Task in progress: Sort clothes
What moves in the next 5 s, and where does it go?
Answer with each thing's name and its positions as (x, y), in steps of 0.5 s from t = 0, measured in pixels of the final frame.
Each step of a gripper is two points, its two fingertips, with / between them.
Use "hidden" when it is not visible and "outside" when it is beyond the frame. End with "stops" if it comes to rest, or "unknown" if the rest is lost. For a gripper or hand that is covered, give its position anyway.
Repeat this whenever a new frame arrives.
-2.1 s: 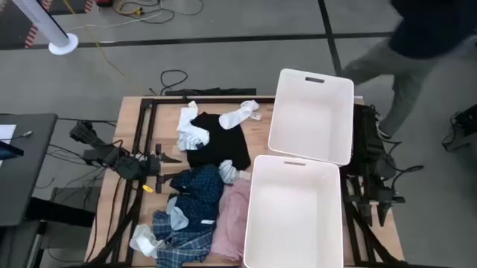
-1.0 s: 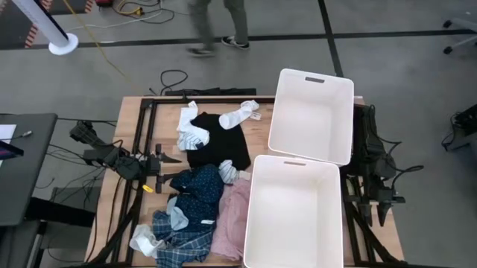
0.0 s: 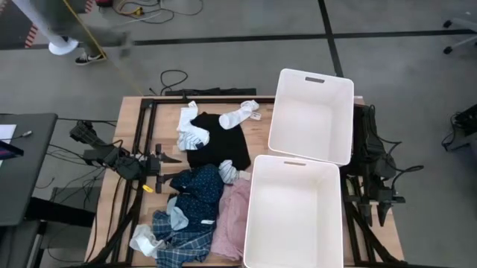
robot's left gripper: (182, 162)/(182, 173) (182, 162)/(182, 173) (182, 162)/(183, 173) (182, 161)/(181, 172) (171, 151)/(169, 163) (165, 131)/(167, 143) (179, 128)/(184, 139) (192, 131)/(196, 141) (192, 136)/(195, 145) (196, 139)/(198, 148) (199, 143)/(199, 145)

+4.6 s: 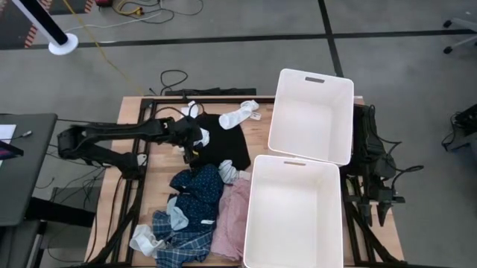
light blue striped sock: (189, 141) (189, 141) (190, 141) (191, 144) (191, 148) (191, 152) (189, 154) (184, 159) (181, 161) (181, 161) (184, 158)
white sock: (192, 125) (194, 125) (195, 124) (196, 128) (197, 131) (198, 134) stops
robot's left gripper: (196, 139)/(198, 148) (199, 143)/(199, 144) (200, 142)/(200, 142) (206, 135)/(206, 135) (200, 135)/(200, 135) (203, 150)/(203, 151) (202, 150)/(204, 155) (195, 156)/(196, 159) (197, 154)/(198, 155) (188, 156)/(194, 167) (194, 158)/(194, 159)
robot's right gripper: (382, 227)/(371, 227) (382, 227)/(371, 227) (402, 223)/(389, 222) (398, 223)/(387, 220) (355, 212)/(346, 203) (350, 214)/(342, 205) (350, 210)/(340, 199) (352, 208)/(343, 196) (349, 200)/(342, 186) (346, 199)/(339, 185) (345, 198)/(338, 185)

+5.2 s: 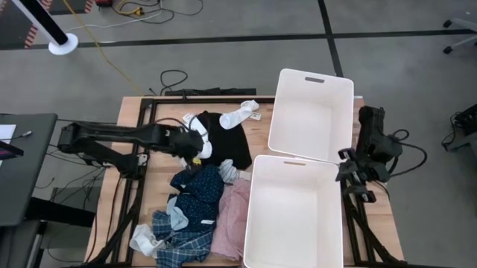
light blue striped sock: (186, 156) (192, 144) (199, 140) (210, 138) (221, 132) (224, 146) (230, 150) (243, 141) (256, 131) (286, 114) (301, 117)
robot's left gripper: (198, 152)/(198, 152) (201, 142)/(201, 142) (206, 140)/(206, 140) (212, 134)/(212, 135) (219, 131)/(219, 132) (223, 141)/(223, 142) (228, 149)/(228, 149) (227, 147)/(227, 149) (220, 137)/(219, 149) (207, 144)/(207, 155) (204, 149)/(206, 159)
robot's right gripper: (341, 194)/(335, 181) (339, 165)/(337, 150) (345, 145)/(346, 128) (305, 136)/(308, 120) (259, 132)/(257, 118) (231, 143)/(229, 130) (226, 160)/(223, 153) (228, 155)/(228, 155) (257, 137)/(257, 137) (291, 117)/(291, 117) (306, 121)/(306, 121)

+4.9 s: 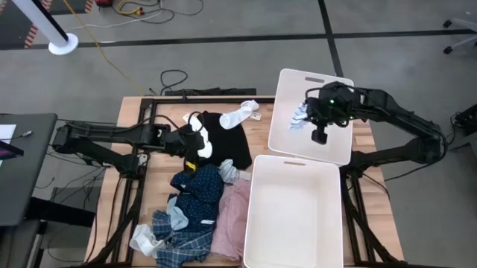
light blue striped sock: (301, 115) (301, 123) (299, 154) (297, 185) (299, 200) (294, 210) stops
white sock: (198, 136) (198, 136) (198, 136) (198, 136) (198, 136) (198, 136) (197, 134) (199, 135) (202, 137) (213, 144) (229, 150)
robot's left gripper: (204, 148)/(205, 158) (204, 150)/(206, 160) (204, 150)/(206, 160) (204, 148)/(206, 158) (205, 151)/(208, 160) (206, 150)/(208, 160) (206, 144)/(209, 154) (209, 145)/(213, 156) (211, 146)/(211, 146) (216, 141)/(216, 141) (224, 139)/(224, 139)
robot's right gripper: (304, 120)/(304, 120) (303, 128)/(303, 128) (307, 169)/(307, 169) (302, 192)/(302, 192) (300, 194)/(299, 193) (305, 205)/(298, 194) (305, 205)/(296, 192) (305, 205)/(296, 192) (304, 205)/(295, 192) (287, 193)/(279, 179) (258, 174)/(254, 159)

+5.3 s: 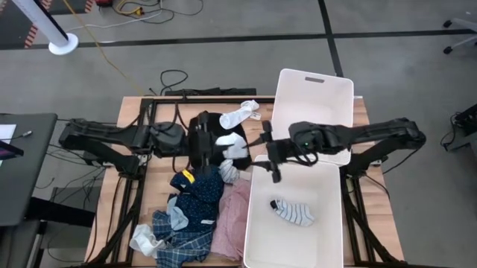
white sock: (233, 146) (235, 155) (237, 162) (235, 162) (235, 167) (237, 165) (254, 160) (270, 176) (287, 192) (299, 205) (293, 208)
robot's left gripper: (234, 144)/(234, 144) (239, 153)/(239, 153) (237, 156)/(237, 156) (241, 161)/(241, 161) (242, 163)/(242, 163) (240, 163)/(240, 164) (240, 158)/(239, 168) (234, 144)/(234, 159) (231, 135)/(233, 149) (234, 136)/(235, 148) (230, 130)/(231, 141)
robot's right gripper: (245, 163)/(243, 148) (242, 154)/(241, 139) (245, 162)/(242, 147) (241, 163)/(237, 148) (236, 168)/(233, 160) (242, 160)/(242, 160) (264, 157)/(264, 156) (302, 179)/(302, 179) (305, 195)/(305, 195) (299, 200)/(299, 200) (296, 203)/(296, 203)

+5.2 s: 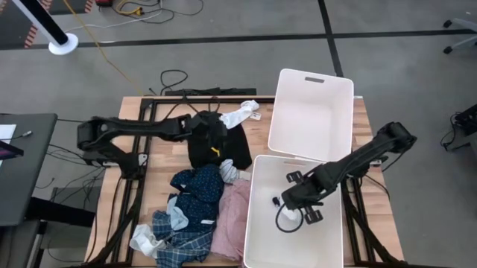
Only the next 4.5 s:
light blue striped sock: (233, 173) (233, 173) (233, 173) (233, 173) (232, 173) (232, 168) (232, 158) (235, 152) (242, 151) (247, 151)
robot's left gripper: (230, 133)/(230, 144) (231, 153)/(227, 163) (234, 164)/(229, 174) (232, 171)/(230, 175) (231, 174)/(231, 174) (234, 168)/(234, 168) (233, 159)/(233, 159) (234, 146)/(234, 146) (240, 146)/(240, 146) (244, 151)/(244, 151)
robot's right gripper: (297, 203)/(297, 203) (297, 204)/(297, 204) (297, 204)/(296, 202) (295, 204)/(294, 200) (292, 208)/(290, 197) (292, 206)/(285, 193) (280, 194)/(274, 180) (270, 178)/(266, 163) (268, 173)/(265, 157) (262, 169)/(260, 153)

